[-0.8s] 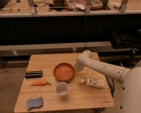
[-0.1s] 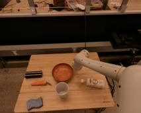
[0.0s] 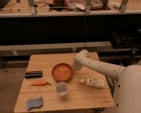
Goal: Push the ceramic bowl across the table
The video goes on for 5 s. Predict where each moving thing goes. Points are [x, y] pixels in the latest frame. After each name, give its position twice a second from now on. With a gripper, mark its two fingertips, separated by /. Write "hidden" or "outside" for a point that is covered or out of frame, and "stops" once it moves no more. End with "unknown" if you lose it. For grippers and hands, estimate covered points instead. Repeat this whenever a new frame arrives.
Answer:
orange ceramic bowl: [62, 73] [61, 73] [59, 73] [58, 74] [57, 74] [56, 74] [54, 75] [53, 75] [51, 76] [50, 77] [49, 77]
carrot: [40, 83] [40, 83] [40, 83] [40, 83] [40, 83] [40, 83] [40, 83] [39, 84] [38, 85] [37, 85] [36, 86]
robot's right gripper: [74, 70]/[73, 69] [72, 70]/[71, 68] [70, 69]/[69, 68] [69, 69]/[68, 68] [68, 69]/[67, 68] [66, 69]/[65, 68] [66, 70]/[64, 69] [64, 70]/[63, 69] [62, 70]/[61, 69] [61, 71]/[60, 70] [60, 71]/[59, 71]

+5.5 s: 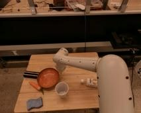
orange ceramic bowl: [48, 78] [48, 79] [47, 79] [46, 80] [46, 81] [45, 81] [44, 82] [44, 82] [44, 82] stops
carrot: [36, 86] [36, 87] [35, 87] [34, 88] [33, 89] [32, 90] [31, 91] [30, 92] stops
robot's right gripper: [60, 72]/[59, 71] [59, 73]/[58, 72] [59, 73]/[58, 73] [58, 74]/[57, 73] [58, 75]/[56, 74] [57, 75]/[56, 75] [57, 76]/[55, 76] [57, 77]/[55, 76] [57, 77]/[55, 77] [56, 78]/[55, 77] [56, 78]/[54, 78]

